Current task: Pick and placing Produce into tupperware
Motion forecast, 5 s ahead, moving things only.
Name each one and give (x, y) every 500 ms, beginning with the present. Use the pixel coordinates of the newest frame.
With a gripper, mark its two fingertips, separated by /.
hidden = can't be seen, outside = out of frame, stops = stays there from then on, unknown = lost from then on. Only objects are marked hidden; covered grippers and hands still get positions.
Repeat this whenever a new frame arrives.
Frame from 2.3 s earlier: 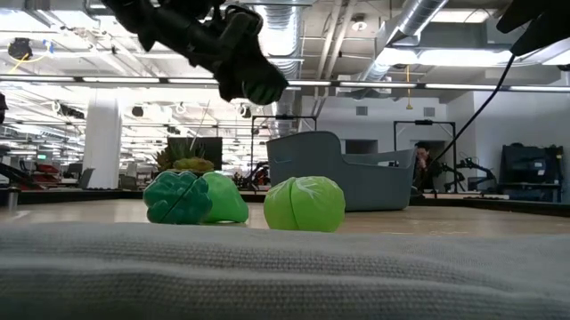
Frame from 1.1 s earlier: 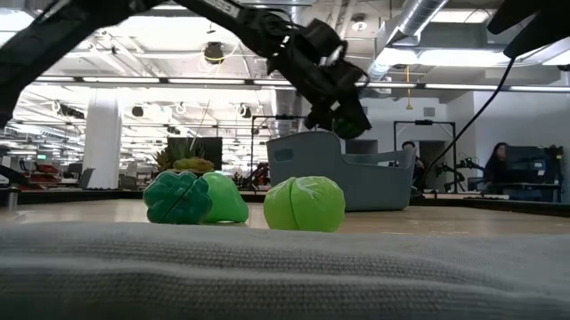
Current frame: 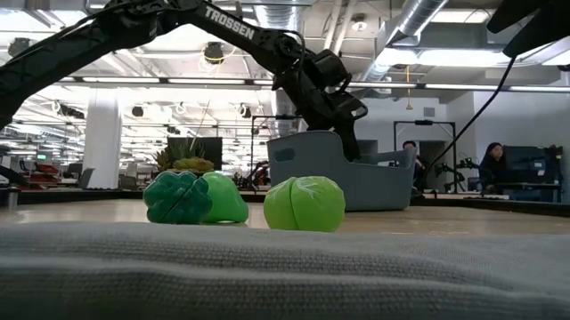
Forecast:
robot's left gripper: (345, 164)/(358, 157) (343, 165)/(358, 160) (347, 155)/(361, 148) (321, 119)/(326, 103) (295, 65)/(289, 39) (267, 34)/(258, 10) (221, 87)/(219, 68) (202, 127)/(208, 101) (237, 111)/(251, 69) (225, 133)/(242, 95) (211, 141)/(229, 108)
robot's right gripper: (490, 31)/(507, 54) (490, 31)/(507, 54) (491, 31)/(507, 54) (491, 31)/(508, 55) (491, 31)/(508, 54) (492, 31)/(509, 55) (480, 37)/(498, 58) (472, 38)/(492, 60) stops

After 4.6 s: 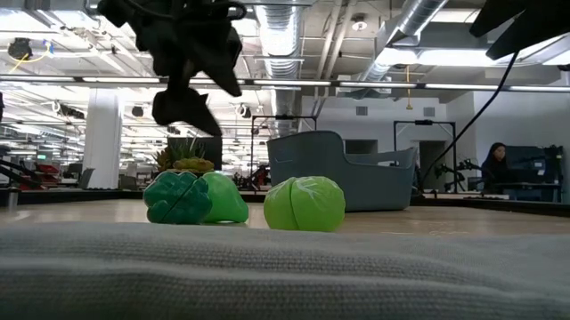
robot's left gripper: (221, 134)/(238, 97) (211, 141)/(229, 107) (210, 175)/(231, 147) (207, 171)/(227, 149) (205, 171)/(225, 147) (214, 167)/(235, 141) (205, 177)/(225, 155) (211, 204)/(231, 185) (210, 210)/(230, 193) (213, 219)/(232, 207) (211, 220)/(225, 212)

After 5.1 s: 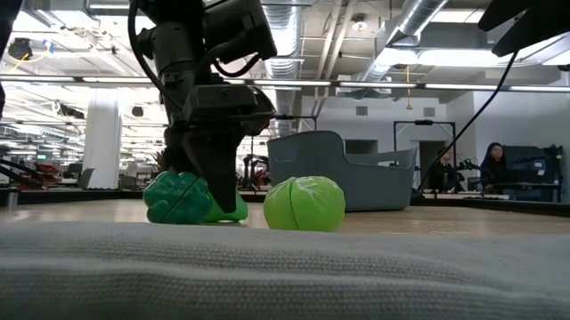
bright green toy pear: (219, 198) (224, 199) (224, 199) (227, 195) (231, 188) (244, 169) (293, 96) (318, 66) (320, 75) (319, 96) (320, 120)
robot's left gripper: (213, 218)/(227, 211) (220, 214)/(233, 205) (221, 212)/(233, 205) (222, 211)/(233, 204) (224, 210)/(235, 202) (241, 185)/(252, 176) (291, 110)/(303, 97) (317, 77)/(328, 64) (319, 84)/(330, 73) (316, 89)/(327, 79) (322, 147)/(334, 138)
robot's right gripper: (481, 29)/(496, 55) (481, 29)/(496, 55) (481, 29)/(496, 55) (481, 29)/(496, 55) (481, 29)/(496, 55) (481, 29)/(496, 55) (481, 29)/(496, 55) (492, 22)/(505, 51) (494, 18)/(508, 50) (493, 17)/(506, 50) (492, 14)/(507, 48)

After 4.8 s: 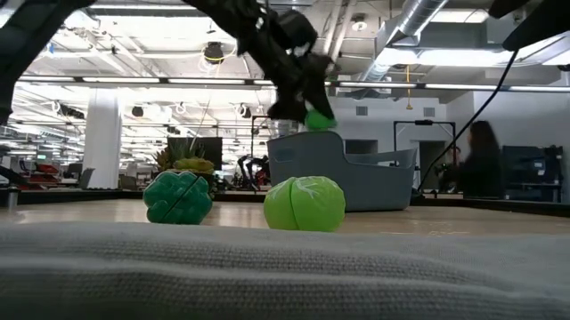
robot's left gripper: (319, 125)/(331, 115) (324, 158)/(338, 149) (323, 160)/(337, 151) (326, 158)/(341, 149) (323, 111)/(332, 96) (261, 10)/outside outside (110, 25)/(116, 1) (108, 25)/(112, 2) (106, 28)/(109, 8) (105, 29)/(107, 9)
robot's right gripper: (492, 17)/(507, 49) (492, 13)/(507, 48) (492, 13)/(506, 48) (491, 12)/(506, 47) (491, 12)/(506, 47) (506, 13)/(516, 48) (453, 101)/(459, 129) (363, 77)/(383, 129) (314, 65)/(348, 126) (311, 57)/(346, 130) (327, 55)/(339, 115)

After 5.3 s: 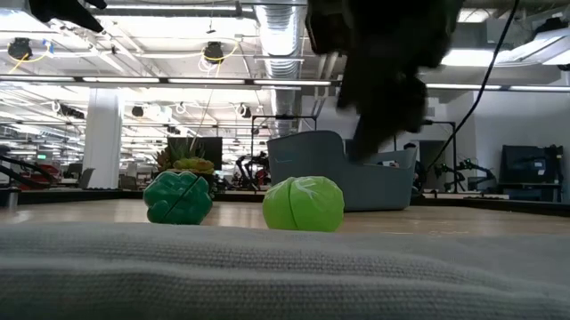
dark green toy broccoli: (177, 198) (177, 198) (177, 198) (177, 198) (177, 198) (177, 198) (185, 199) (200, 200) (209, 199) (236, 175) (276, 135)
light green toy cabbage: (303, 204) (266, 203) (254, 203) stops
robot's left gripper: (104, 30)/(106, 10) (102, 32)/(104, 11) (100, 33)/(100, 13) (124, 50)/(93, 34) (142, 100)/(89, 92) (185, 155)/(129, 156) (213, 186)/(159, 194) (220, 197)/(172, 203) (224, 216)/(179, 224) (229, 213)/(205, 214) (296, 143)/(285, 139)
robot's right gripper: (325, 101)/(338, 155) (291, 136)/(320, 174) (300, 151)/(334, 177) (305, 50)/(339, 81) outside/(422, 47) outside/(450, 41) outside/(464, 41) outside/(462, 44) stops

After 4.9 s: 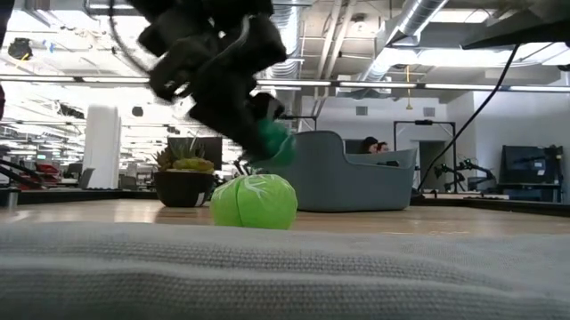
dark green toy broccoli: (268, 144) (310, 97) (334, 124) hidden hidden hidden hidden hidden hidden hidden hidden
light green toy cabbage: (254, 203) (254, 203) (254, 203) (254, 203) (254, 203) (254, 203) (254, 203) (254, 203) (254, 203) (257, 203) (269, 204)
robot's left gripper: (280, 163)/(265, 160) (317, 105)/(317, 102) (335, 131)/(338, 128) (331, 156)/(335, 153) (328, 142)/(332, 137) (282, 50)/(272, 29) (206, 68)/(179, 37) (191, 86)/(163, 59) (179, 91)/(155, 69) (174, 96)/(152, 78) (172, 100)/(151, 83)
robot's right gripper: outside/(462, 47) outside/(464, 47) outside/(464, 49) outside/(467, 47) outside/(472, 54) (464, 9)/(491, 71) (440, 49)/(468, 104) (371, 132)/(408, 185) (270, 172)/(324, 227) (247, 186)/(297, 230) (222, 181)/(261, 211)

